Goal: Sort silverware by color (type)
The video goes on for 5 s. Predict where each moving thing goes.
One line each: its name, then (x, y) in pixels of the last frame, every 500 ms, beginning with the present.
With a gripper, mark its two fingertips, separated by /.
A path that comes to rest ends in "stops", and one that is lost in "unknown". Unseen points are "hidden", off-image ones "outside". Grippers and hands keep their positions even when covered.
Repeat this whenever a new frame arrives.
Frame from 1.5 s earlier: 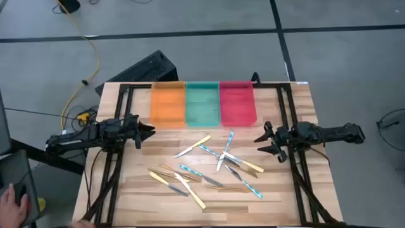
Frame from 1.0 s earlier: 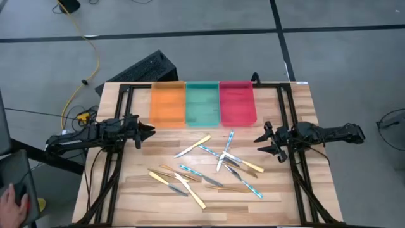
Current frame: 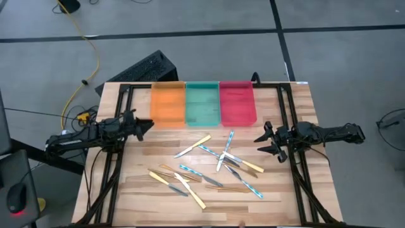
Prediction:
robot's left gripper: (152, 120)/(154, 122) (150, 117)/(153, 119) (146, 111)/(149, 113) (146, 112)/(149, 114) (146, 112)/(149, 114) (146, 112)/(149, 114) (146, 111)/(149, 114) (143, 108)/(146, 109) (141, 105)/(144, 106) (139, 101)/(142, 102) (138, 97)/(140, 98)
robot's right gripper: (257, 150)/(254, 142) (257, 150)/(254, 142) (257, 150)/(254, 142) (257, 150)/(254, 142) (257, 150)/(254, 142) (256, 147)/(253, 139) (254, 140)/(253, 132) (255, 130)/(254, 124) (259, 117)/(260, 112) (267, 104)/(269, 98) (252, 105)/(256, 99)

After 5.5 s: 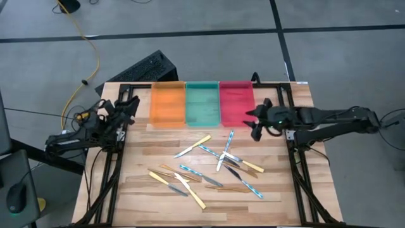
knife with blue patterned handle: (225, 151) (225, 151) (225, 151) (225, 151) (225, 150) (225, 143) (232, 120) (239, 96) (243, 85) (240, 91) (237, 97)
robot's left gripper: (138, 97)/(140, 99) (146, 97)/(151, 102) (148, 97)/(153, 103) (148, 97)/(153, 104) (147, 96)/(152, 103) stops
robot's right gripper: (242, 122)/(245, 113) (229, 130)/(229, 120) (229, 136)/(225, 126) (230, 146)/(224, 139) (232, 148)/(226, 142) (230, 145)/(229, 144) (228, 139)/(228, 139) (234, 96)/(236, 95) (244, 94)/(245, 93) (237, 103)/(238, 102) (236, 106)/(237, 105)

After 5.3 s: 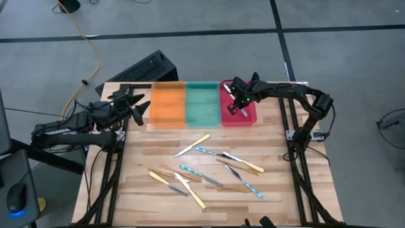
robot's left gripper: (145, 95)/(151, 101) (145, 95)/(151, 101) (149, 98)/(154, 104) (168, 112)/(171, 119) (181, 106)/(185, 114) (191, 121)/(195, 128) (194, 128)/(197, 136) (199, 133)/(202, 142) (198, 135)/(201, 143) (198, 138)/(200, 143) (199, 143)/(200, 144)
robot's right gripper: (236, 106)/(238, 105) (236, 106)/(238, 104) (235, 101)/(238, 98) (228, 91)/(231, 87) (232, 81)/(234, 76) (238, 81)/(240, 77) (240, 89)/(242, 84) (239, 100)/(241, 94) (239, 102)/(241, 97) (237, 108)/(239, 102) (239, 111)/(242, 105)

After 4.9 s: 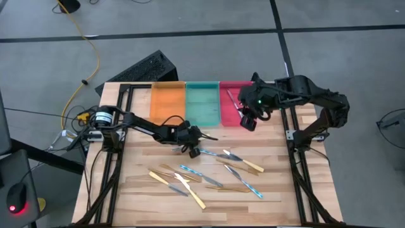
knife with cream handle: (192, 142) (195, 137) (187, 127) (179, 117) (178, 116) (178, 117) (178, 117) (179, 117) (180, 117) (182, 113) (191, 101)
robot's left gripper: (199, 141)/(199, 142) (204, 136)/(205, 138) (192, 116)/(193, 117) (182, 110)/(182, 112) (181, 109)/(181, 111) (181, 109)/(181, 111) (181, 109)/(181, 111) (183, 110)/(183, 112) (183, 111)/(183, 112) (183, 106)/(184, 109) (172, 97)/(175, 103)
robot's right gripper: (238, 110)/(241, 104) (243, 110)/(246, 104) (228, 121)/(231, 115) (198, 123)/(200, 117) (178, 126)/(182, 114) (175, 124)/(177, 112) (175, 124)/(176, 112) (175, 123)/(176, 112) (175, 118)/(176, 116) (178, 114)/(178, 113) (186, 104)/(187, 103)

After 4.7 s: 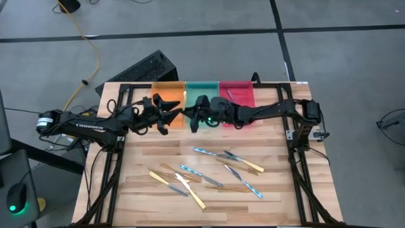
knife with cream handle: (184, 110) (196, 95) (199, 91) (201, 100) (202, 99) (202, 99) (205, 105) stops
robot's left gripper: (180, 102)/(182, 107) (165, 95)/(169, 100) (161, 95)/(166, 100) (161, 96)/(166, 101) (160, 95)/(166, 100) (161, 96)/(166, 101) (161, 98)/(166, 103) (170, 115)/(172, 123) (172, 142)/(172, 150) stops
robot's right gripper: (181, 110)/(181, 110) (193, 97)/(194, 96) (198, 93)/(198, 92) (199, 102)/(200, 102) (201, 102)/(203, 101) (201, 102)/(202, 101) (199, 103)/(203, 100) (202, 90)/(206, 86) (218, 87)/(222, 82) (217, 108)/(220, 102) (214, 119)/(217, 112)

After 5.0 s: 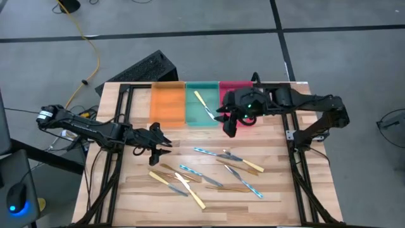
robot's left gripper: (171, 143)/(171, 151) (173, 140)/(174, 149) (178, 138)/(178, 147) (180, 140)/(179, 150) (176, 150)/(175, 159) (182, 155)/(180, 164) (188, 162)/(185, 171) (189, 161)/(186, 169) (189, 160)/(186, 169) (190, 159)/(187, 168) (193, 161)/(190, 170)
robot's right gripper: (214, 119)/(217, 112) (208, 133)/(211, 125) (222, 146)/(223, 137) (221, 157)/(222, 147) (220, 160)/(221, 151) (216, 159)/(217, 150) (215, 158)/(217, 149) (215, 157)/(217, 149) stops

